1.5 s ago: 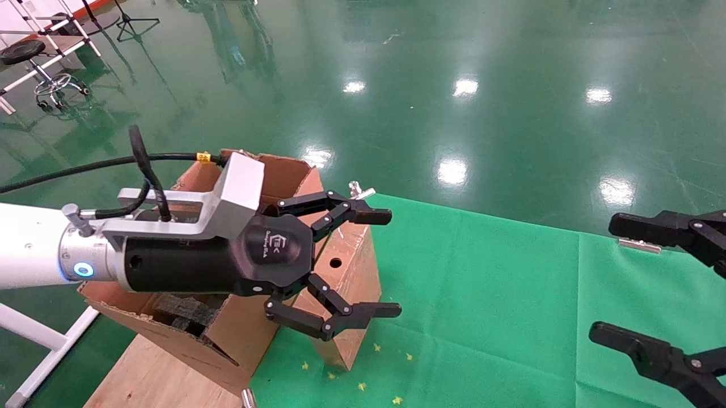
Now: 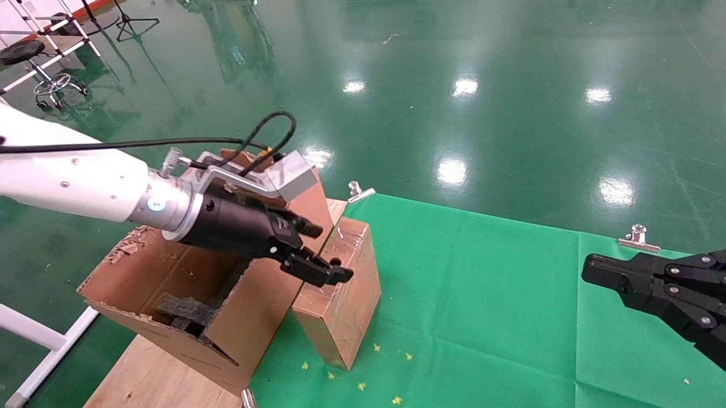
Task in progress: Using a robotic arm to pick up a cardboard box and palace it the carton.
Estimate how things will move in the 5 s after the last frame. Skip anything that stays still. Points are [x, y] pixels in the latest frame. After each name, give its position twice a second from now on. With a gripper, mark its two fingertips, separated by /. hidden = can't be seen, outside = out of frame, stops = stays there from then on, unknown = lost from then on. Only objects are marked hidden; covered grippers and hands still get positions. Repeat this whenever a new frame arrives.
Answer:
small brown cardboard box: [337, 292] [337, 292] [337, 292] [339, 292] [344, 280] [309, 213] [224, 158] [181, 209] [180, 237] [186, 258] [188, 261]
robot's left gripper: [352, 274]/[332, 236] [354, 292]/[332, 256] [355, 296]/[334, 259] [356, 294]/[336, 261] [355, 282]/[342, 261] [321, 176]/[315, 168] [214, 136]/[207, 130] [179, 179]/[172, 174] [183, 214]/[175, 209] [187, 243]/[181, 239] [189, 248]/[181, 244]
robot's right gripper: [698, 304]/[699, 297] [698, 303]/[699, 298] [698, 303]/[699, 297] [698, 314]/[702, 288] [707, 342]/[718, 270] [725, 370]/outside outside stops

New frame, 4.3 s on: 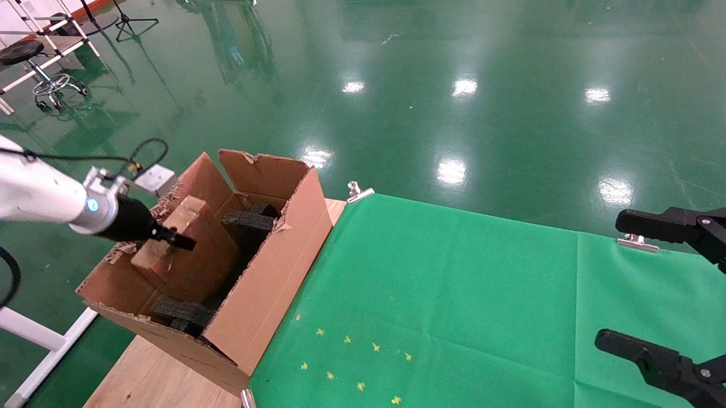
small brown cardboard box: [186, 255] [187, 262] [195, 264] [223, 280] [223, 280] [223, 280] [223, 280] [223, 280] [223, 280] hidden hidden
robot's left gripper: [187, 235]/[180, 231] [188, 248]/[181, 244] [191, 244]/[179, 237] [220, 199]/[198, 186] [234, 177]/[208, 159] [276, 175]/[252, 152] [327, 184]/[307, 152] [373, 216]/[359, 167] [409, 294]/[405, 209] [415, 341]/[417, 234] [414, 328]/[415, 227]

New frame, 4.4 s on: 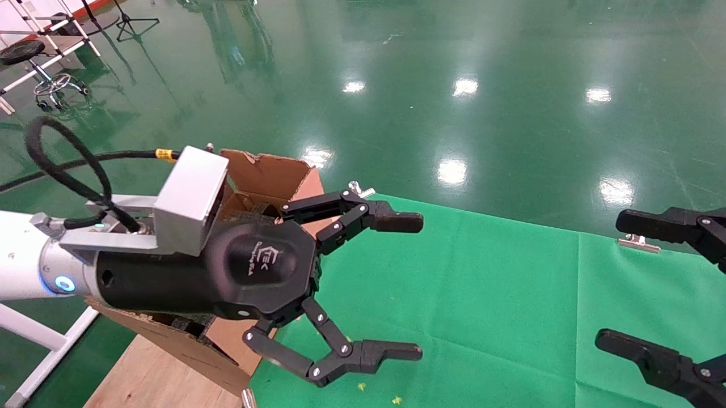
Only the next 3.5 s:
robot's left gripper: [415, 343]/[418, 234] [414, 330]/[415, 228] [414, 325]/[414, 225] stops

